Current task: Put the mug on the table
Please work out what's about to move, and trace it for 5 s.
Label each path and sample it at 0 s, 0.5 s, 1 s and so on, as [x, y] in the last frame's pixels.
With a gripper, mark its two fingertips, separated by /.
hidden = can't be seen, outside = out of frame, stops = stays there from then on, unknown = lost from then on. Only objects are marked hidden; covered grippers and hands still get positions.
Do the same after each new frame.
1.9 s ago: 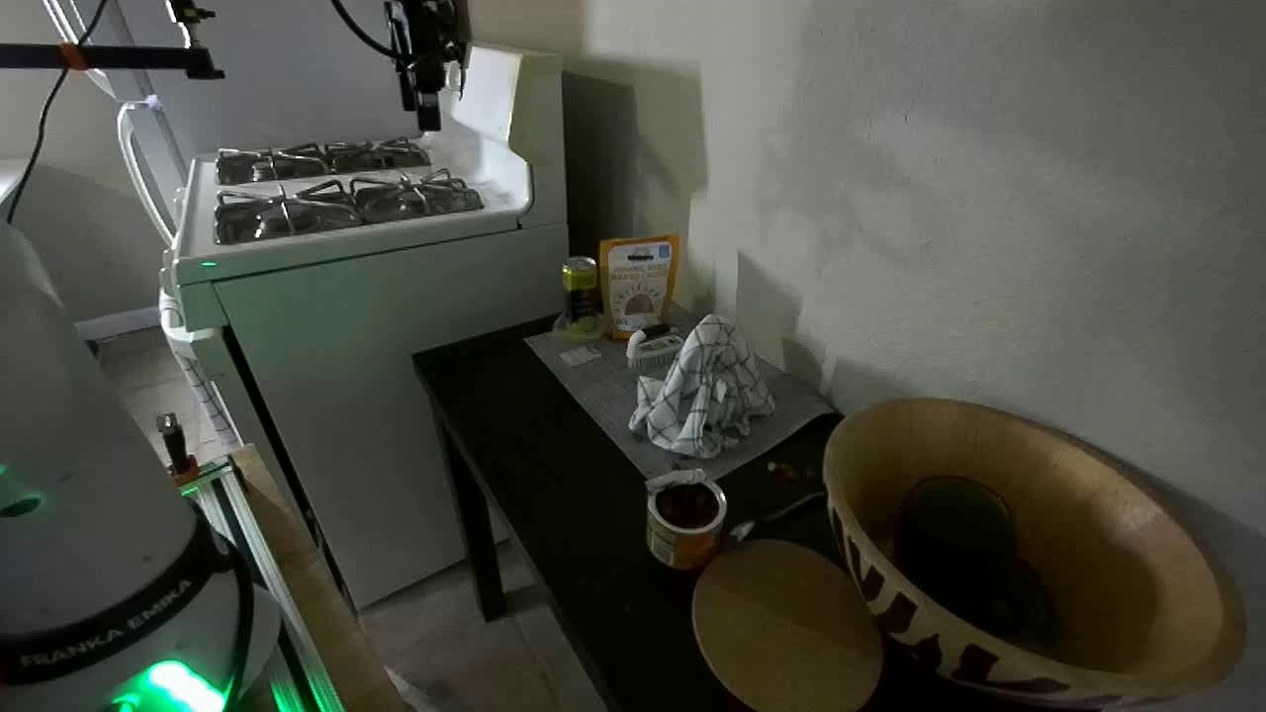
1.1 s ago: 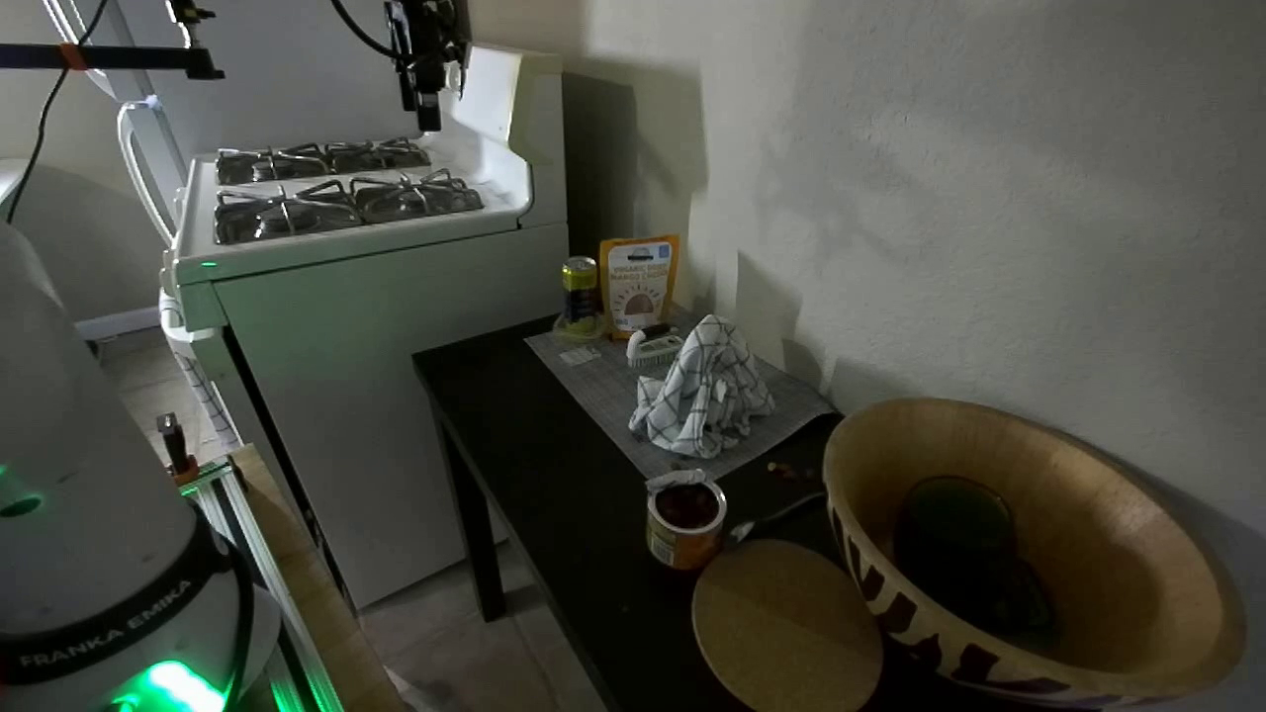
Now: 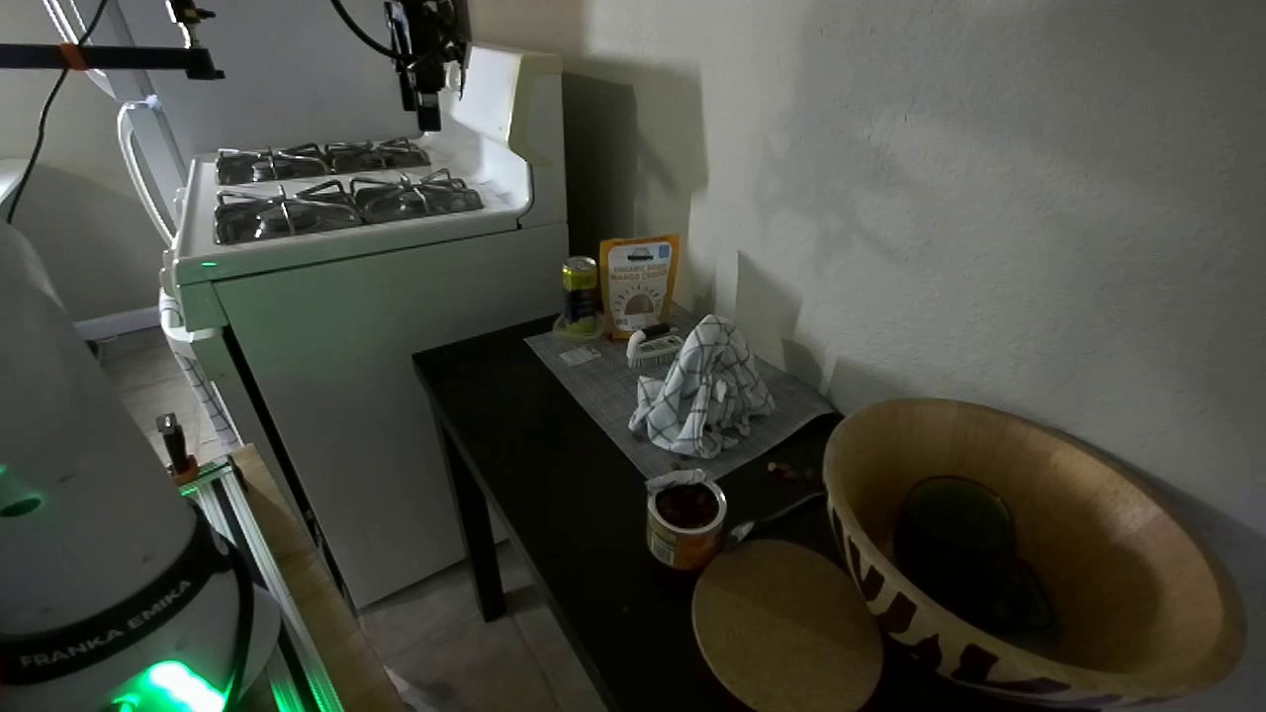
gripper: [434, 130]/[418, 112] [434, 130]/[418, 112] [434, 130]/[418, 112] [434, 130]/[418, 112] [434, 130]/[418, 112] [434, 130]/[418, 112] [503, 149]/[478, 127] [660, 233]/[609, 213] [762, 267]/[699, 248] [810, 286]/[737, 270] [919, 384]/[828, 358]

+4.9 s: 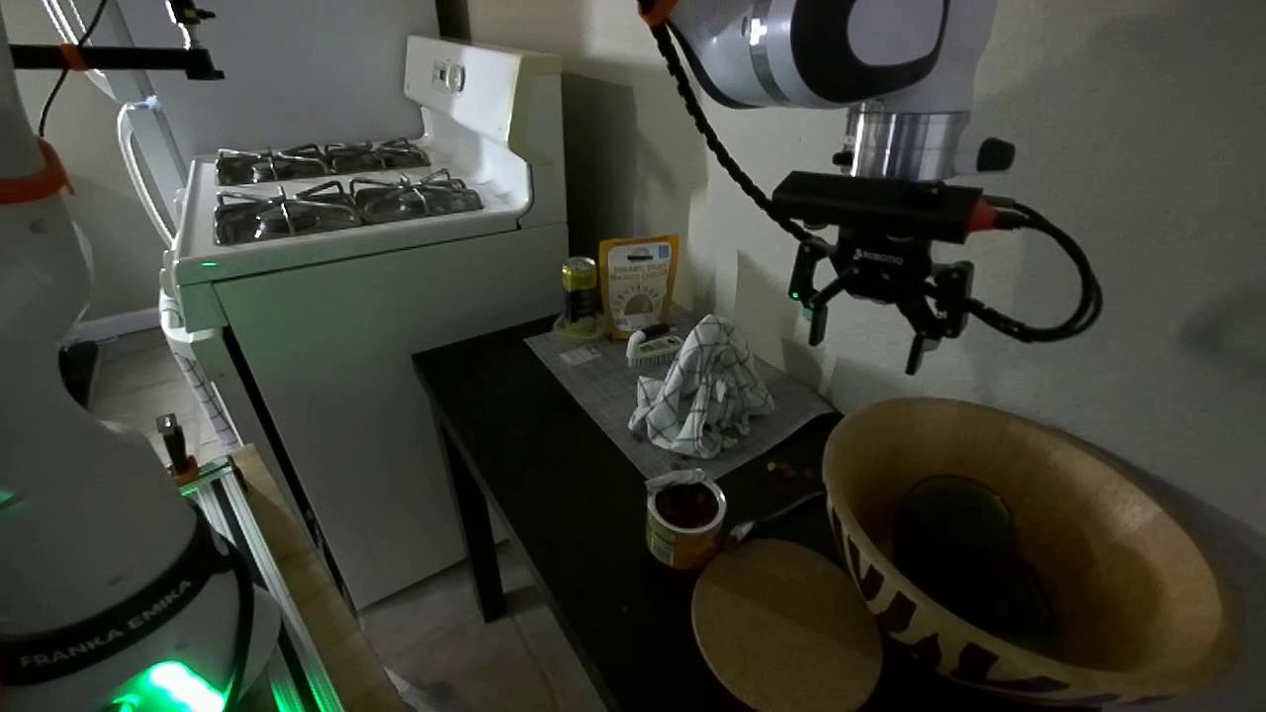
dark green mug: [957, 550] [957, 550] [957, 550] [957, 550] [957, 550] [957, 550] [961, 552] [976, 559] [1011, 578] [1025, 558] [1002, 491]
gripper: [911, 370]/[820, 345] [920, 459]/[840, 425] [947, 463]/[870, 417] [965, 478]/[885, 435] [975, 494]/[888, 450] [956, 519]/[880, 478] [964, 511]/[923, 491] [969, 518]/[926, 501] [967, 534]/[958, 531] [980, 520]/[971, 517] [935, 442]/[926, 438]

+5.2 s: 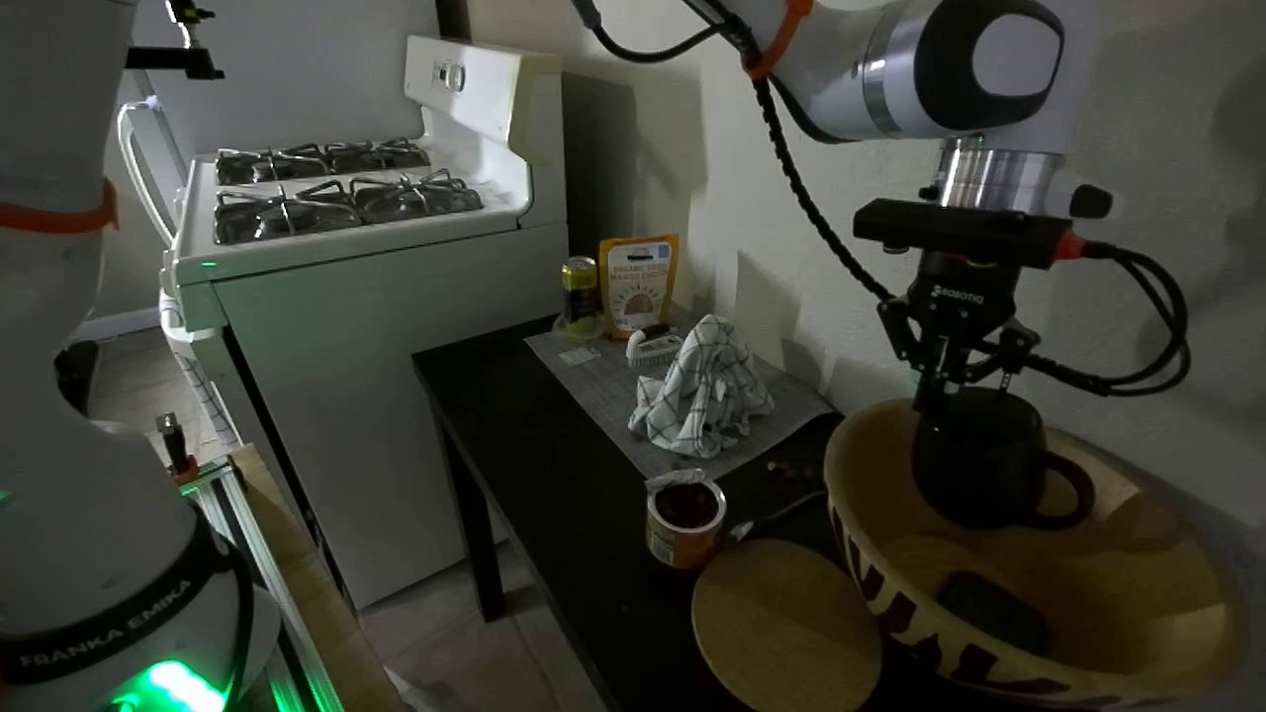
dark green mug: [987, 459] [993, 392] [926, 372] [855, 355] [783, 338] [758, 341] [686, 318] [597, 283] [543, 290] [542, 333] [561, 357]
gripper: [935, 416]/[927, 413] [940, 352]/[931, 350] [902, 295]/[893, 293] [802, 297]/[793, 295] [740, 303]/[732, 301] [730, 313]/[722, 312] [651, 296]/[643, 295] [552, 254]/[544, 254] [500, 266]/[493, 267] [502, 324]/[496, 325] [528, 364]/[523, 365]

